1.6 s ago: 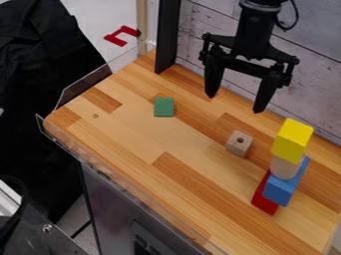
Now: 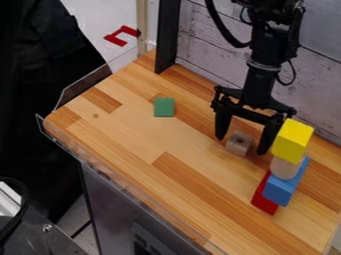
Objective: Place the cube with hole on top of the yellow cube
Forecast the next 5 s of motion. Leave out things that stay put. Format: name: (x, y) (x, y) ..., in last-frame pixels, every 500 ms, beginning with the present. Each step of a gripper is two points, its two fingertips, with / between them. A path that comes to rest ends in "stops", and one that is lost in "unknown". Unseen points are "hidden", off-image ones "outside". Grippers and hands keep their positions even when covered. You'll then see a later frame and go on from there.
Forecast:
wooden cube with hole: (239, 144) (239, 144) (242, 124) (249, 74) (256, 23) (270, 50) (283, 77) (296, 104) (298, 114) (296, 120) (296, 123)
black robot gripper: (220, 139)/(261, 154) (219, 149)/(255, 162) (221, 137)/(254, 148) (225, 91)/(261, 102) (230, 44)/(267, 55) (243, 70)/(280, 82) (256, 95)/(293, 109) (269, 121)/(306, 136) (269, 127)/(312, 146) (265, 129)/(317, 151) (255, 118)/(312, 141)

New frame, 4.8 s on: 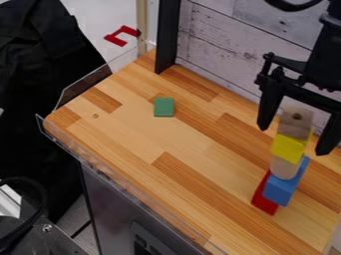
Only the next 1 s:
black robot gripper: (263, 130)/(320, 155) (242, 100)/(299, 120) (221, 70)/(278, 86)

